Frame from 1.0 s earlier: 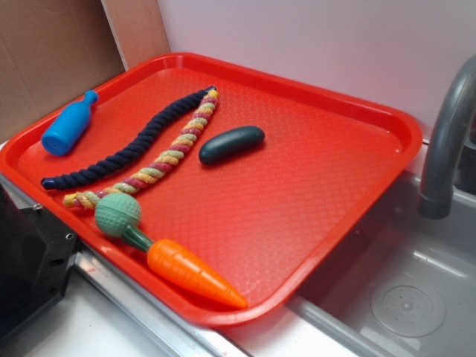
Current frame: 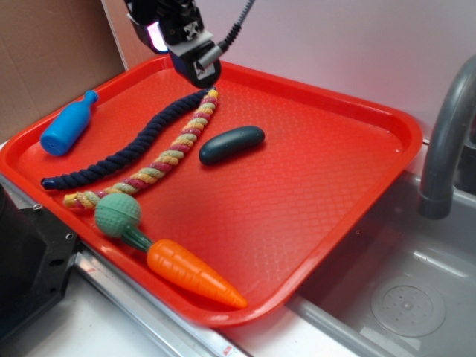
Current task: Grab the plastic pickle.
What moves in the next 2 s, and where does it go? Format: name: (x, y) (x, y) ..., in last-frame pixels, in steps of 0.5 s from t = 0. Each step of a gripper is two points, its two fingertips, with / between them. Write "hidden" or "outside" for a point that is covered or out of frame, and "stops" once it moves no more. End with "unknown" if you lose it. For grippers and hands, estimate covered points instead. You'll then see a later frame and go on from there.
black robot gripper: (163, 51)/(202, 84) (173, 63)/(211, 96) (221, 122)/(254, 157) (221, 142)/(251, 174) (214, 140)/(240, 164)

